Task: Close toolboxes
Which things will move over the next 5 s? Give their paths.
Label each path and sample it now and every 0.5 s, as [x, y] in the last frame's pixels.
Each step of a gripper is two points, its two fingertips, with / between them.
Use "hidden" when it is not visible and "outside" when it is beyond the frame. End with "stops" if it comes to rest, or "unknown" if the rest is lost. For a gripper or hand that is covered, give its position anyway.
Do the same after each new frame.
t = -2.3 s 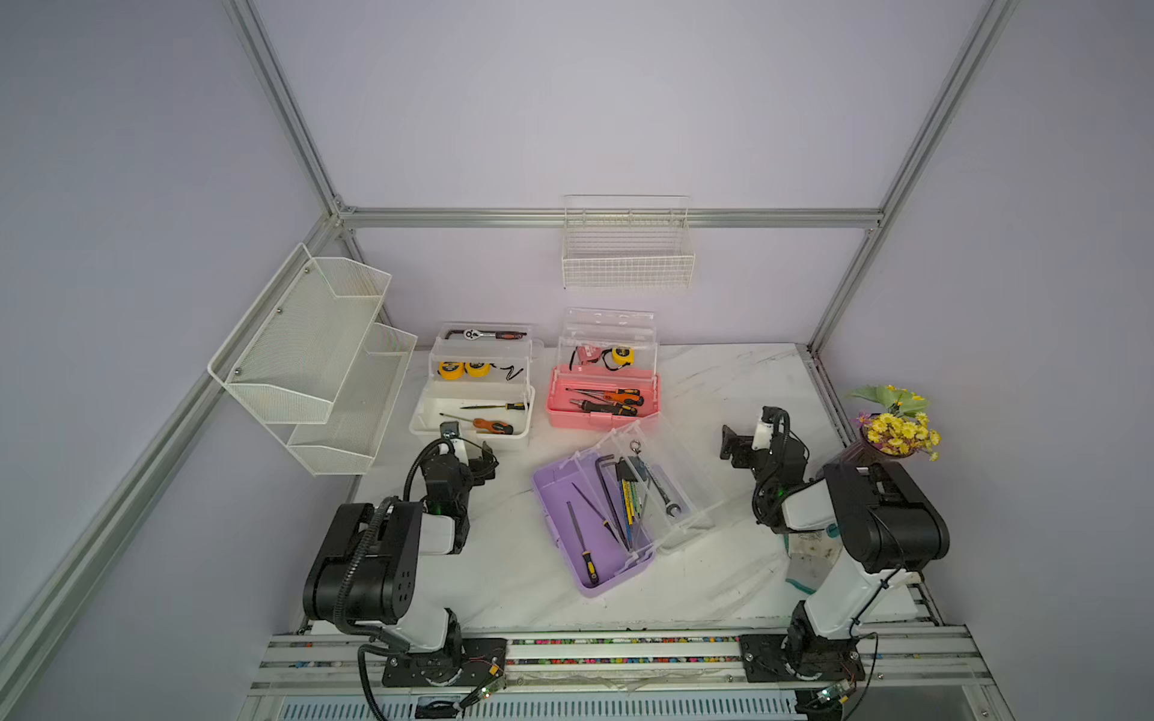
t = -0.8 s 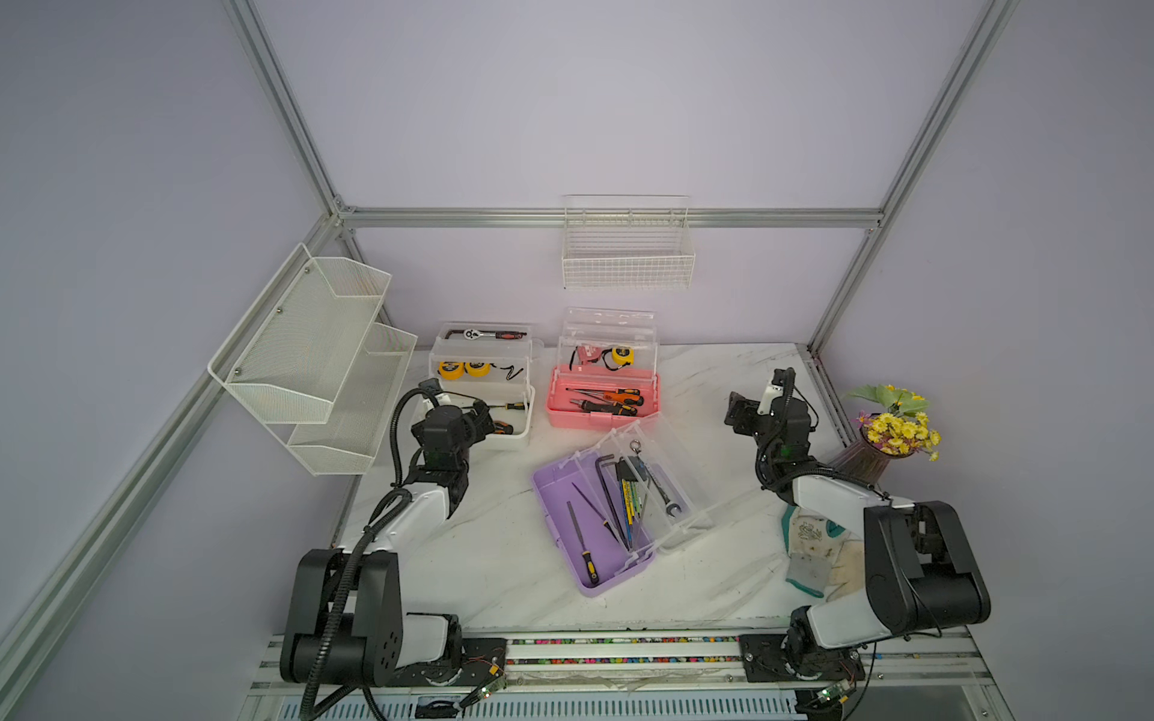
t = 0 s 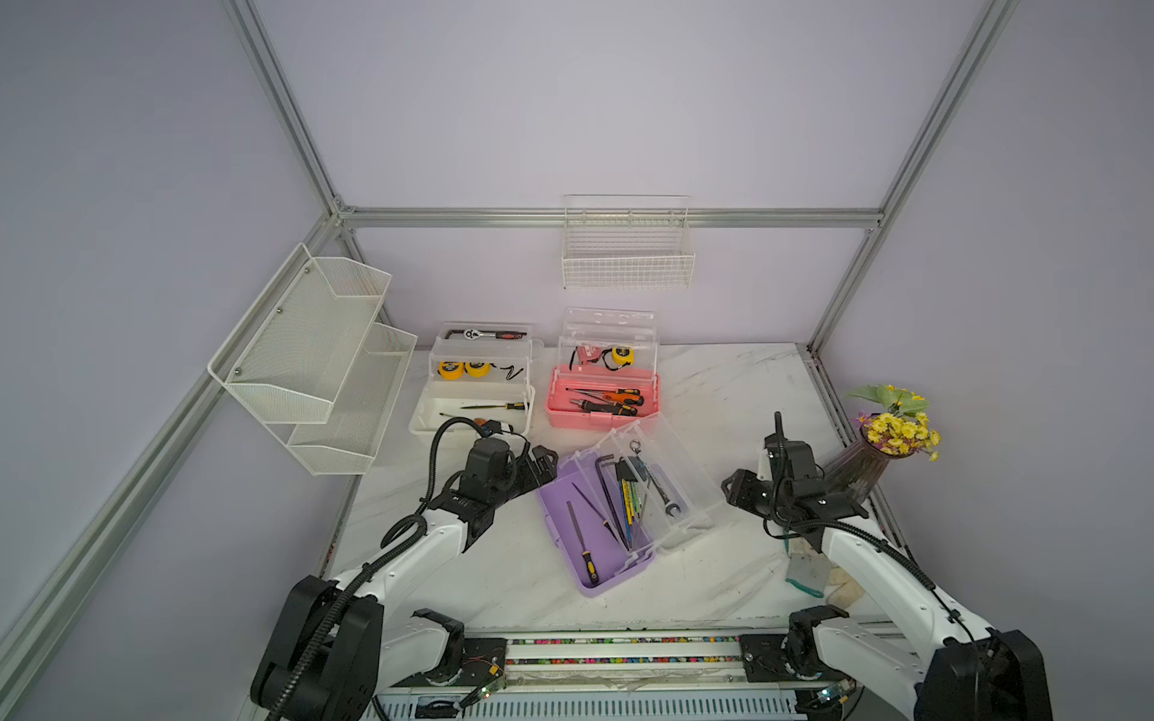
purple toolbox with clear lid: [618, 507] [618, 507] [622, 499] [629, 492] [635, 490] [637, 493] [638, 497] [637, 494] [628, 481] [614, 471] [590, 481]
robot's left gripper: [520, 473]/[555, 456] [520, 473]/[556, 455] [521, 473]/[556, 455] [519, 475]/[554, 456] [533, 478]/[566, 461] [545, 479]/[577, 462] [552, 480]/[584, 465] [551, 484]/[583, 469] [551, 480]/[583, 465] [543, 489]/[575, 473] [516, 483]/[546, 463]
robot's right gripper: [722, 486]/[739, 494] [714, 510]/[723, 515] [717, 511]/[720, 513] [729, 493]/[733, 494] [736, 475]/[740, 476] [743, 484]/[747, 485] [739, 485]/[743, 485] [731, 467]/[735, 467] [705, 455]/[709, 454] [668, 465]/[672, 463] [635, 483]/[640, 479]

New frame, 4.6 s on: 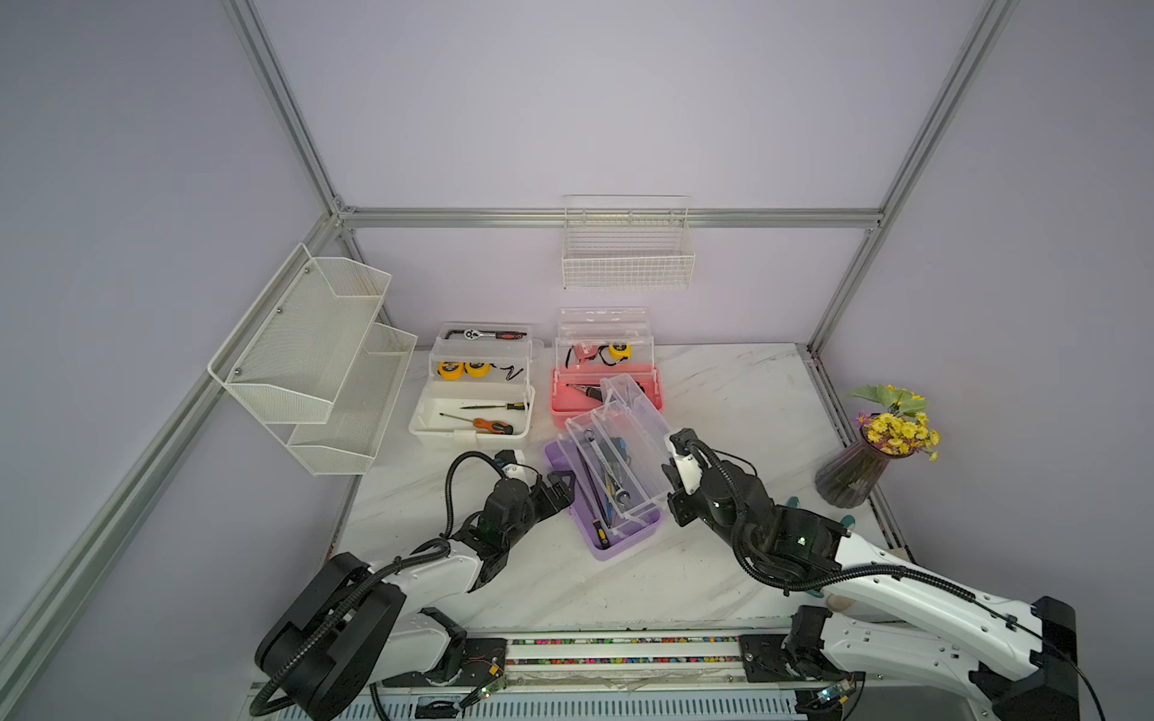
purple toolbox with clear lid: [611, 470] [584, 483] [582, 479] [605, 469] [617, 473] [619, 475] [620, 478] [620, 478] [620, 478] [619, 478] [625, 485]
robot's left gripper: [542, 490]/[573, 474] [508, 482]/[538, 461] [526, 491]/[553, 468] [563, 487]/[589, 467] [560, 489]/[586, 470] [538, 479]/[566, 460] [551, 431]/[582, 420] [567, 429]/[598, 423] [572, 419]/[604, 418] [574, 422]/[605, 422] [571, 433]/[599, 433]
robot's right gripper: [661, 468]/[666, 465] [629, 486]/[634, 483] [627, 481]/[634, 477] [617, 488]/[625, 481] [611, 498]/[623, 489] [606, 501]/[623, 487] [631, 476]/[666, 473] [635, 496]/[668, 505] [647, 477]/[676, 494] [653, 491]/[686, 508] [654, 466]/[683, 480]

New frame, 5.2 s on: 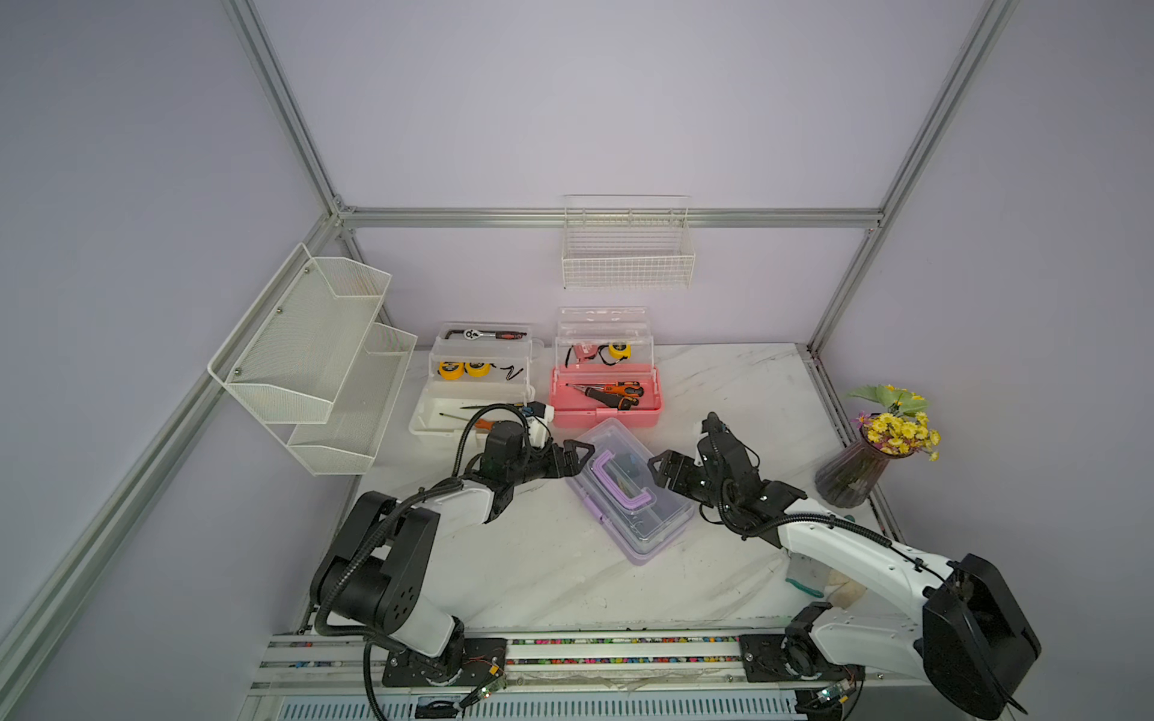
purple toolbox with clear lid: [629, 490] [629, 492] [628, 487] [626, 478] [624, 476] [622, 481] [619, 479] [615, 474] stops
robot's left gripper: [565, 452]/[593, 450] [562, 430]/[595, 430] [576, 434]/[606, 435] [568, 446]/[597, 445] [562, 477]/[591, 471] [548, 492]/[582, 484] [549, 418]/[587, 415] [580, 423]/[612, 424] [579, 439]/[610, 441] [573, 431]/[604, 430] [579, 427]/[610, 425]
robot's right gripper: [651, 461]/[681, 474] [681, 477]/[717, 497] [648, 504]/[681, 527] [654, 473]/[687, 493] [651, 439]/[685, 453] [641, 407]/[675, 414] [677, 436]/[712, 447] [650, 501]/[681, 518] [630, 472]/[661, 482] [635, 501]/[662, 491] [630, 517]/[656, 495]

